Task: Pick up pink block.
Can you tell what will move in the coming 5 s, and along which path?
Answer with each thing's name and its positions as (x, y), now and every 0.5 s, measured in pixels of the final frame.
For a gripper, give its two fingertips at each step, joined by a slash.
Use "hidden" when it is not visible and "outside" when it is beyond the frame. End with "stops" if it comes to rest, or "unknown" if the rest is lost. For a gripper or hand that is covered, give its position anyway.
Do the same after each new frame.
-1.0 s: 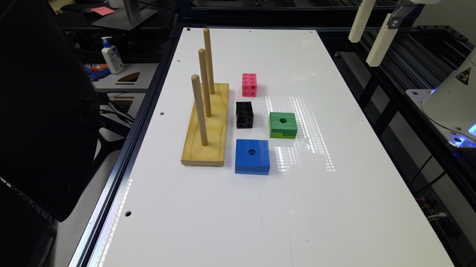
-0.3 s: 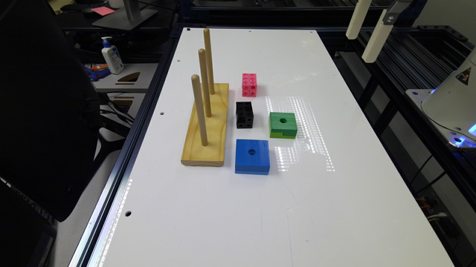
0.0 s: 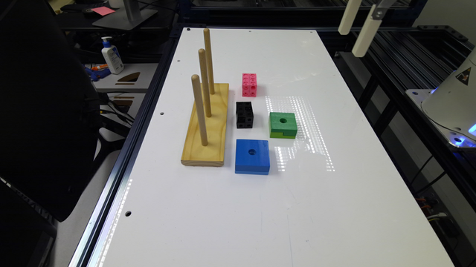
robot gripper: (343, 33)/(358, 55) (323, 30)/(334, 51) (304, 24)/(312, 43) (290, 23)/(297, 41) (276, 21)/(281, 38) (270, 18)/(274, 35) (266, 15)/(269, 31) (263, 20)/(265, 36) (259, 37)/(261, 54) (257, 52)/(258, 69) (254, 65)/(255, 84)

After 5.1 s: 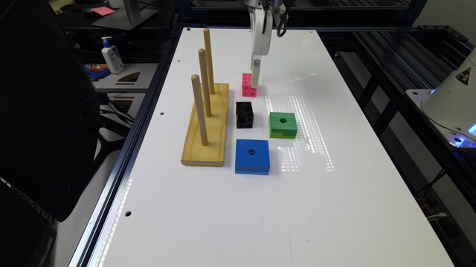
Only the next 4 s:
pink block: (249, 85) (249, 85) (249, 85) (249, 85) (249, 79) (251, 62) (255, 39) (258, 21) (259, 23)
robot gripper: (253, 68)/(254, 87) (250, 72)/(251, 90) (249, 77)/(249, 96) (248, 80)/(248, 98) (248, 75)/(248, 92) (249, 59)/(249, 75) (252, 38)/(253, 53) (256, 22)/(257, 36) (256, 24)/(257, 39)

